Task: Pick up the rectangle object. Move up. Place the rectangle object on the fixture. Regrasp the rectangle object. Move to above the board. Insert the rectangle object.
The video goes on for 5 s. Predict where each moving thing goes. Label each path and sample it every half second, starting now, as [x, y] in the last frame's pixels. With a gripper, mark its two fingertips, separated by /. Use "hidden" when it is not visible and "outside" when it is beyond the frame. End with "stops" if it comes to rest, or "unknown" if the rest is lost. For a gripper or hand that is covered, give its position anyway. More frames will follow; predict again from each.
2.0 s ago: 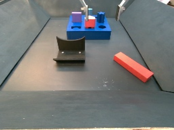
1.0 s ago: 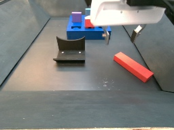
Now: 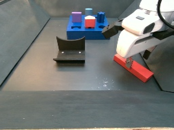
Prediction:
red rectangular bar: [133, 67] [133, 67] [133, 67] [133, 67] [133, 67] [133, 67] [134, 68] [135, 69] [135, 65] [137, 58] [139, 53]
gripper: [129, 66]/[144, 59] [129, 67]/[144, 59] [126, 68]/[141, 61] [124, 70]/[139, 64] [123, 72]/[138, 65] [123, 72]/[138, 65] [128, 70]/[134, 67] [129, 71]/[136, 68] [129, 67]/[136, 64] [131, 61]/[139, 58] [132, 56]/[140, 53]

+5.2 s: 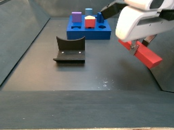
red rectangular bar: [139, 50] [143, 43] [147, 35] [148, 22] [133, 9] [121, 2] [111, 3] [102, 8] [93, 10] [86, 10] [77, 10]
gripper: [133, 53]/[141, 50] [135, 47]/[143, 45] [139, 38]/[148, 36] [139, 25]/[149, 23] [123, 11]/[135, 12] [113, 5]/[124, 7] [103, 4]/[114, 5] [94, 9]/[105, 10] [87, 11]/[97, 12] [79, 11]/[89, 11] [71, 11]/[81, 12]

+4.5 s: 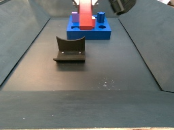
red rectangular bar: [86, 10] [77, 10] [71, 14] [72, 29] [71, 41] stops
gripper: [79, 11]/[89, 11] [71, 11]/[81, 12] [65, 12]/[75, 12] [67, 28]/[76, 27] [66, 42]/[75, 41] [63, 43]/[78, 43] [59, 34]/[79, 34] [56, 19]/[78, 19] outside outside outside

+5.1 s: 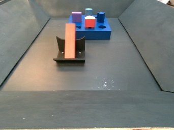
red rectangular bar: [70, 41] [70, 41] [70, 41] [70, 41] [70, 41] [70, 41] [70, 41] [69, 37] [62, 21] [58, 8] [57, 2]
gripper: outside outside outside outside outside [59, 16]/[80, 15] [61, 30]/[80, 29] [64, 28]/[73, 27] [59, 12]/[69, 12] outside outside

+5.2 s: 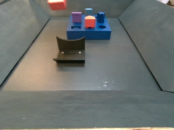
red rectangular bar: [57, 1] [82, 0] hidden hidden hidden [88, 0] [83, 1] [78, 3] [74, 3] [77, 4] [79, 4]

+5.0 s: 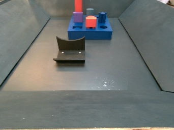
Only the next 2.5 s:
red rectangular bar: [79, 4] [79, 4] [79, 4] [79, 5] [80, 6] [81, 9]
gripper: outside outside outside outside outside [77, 1]/[84, 1]

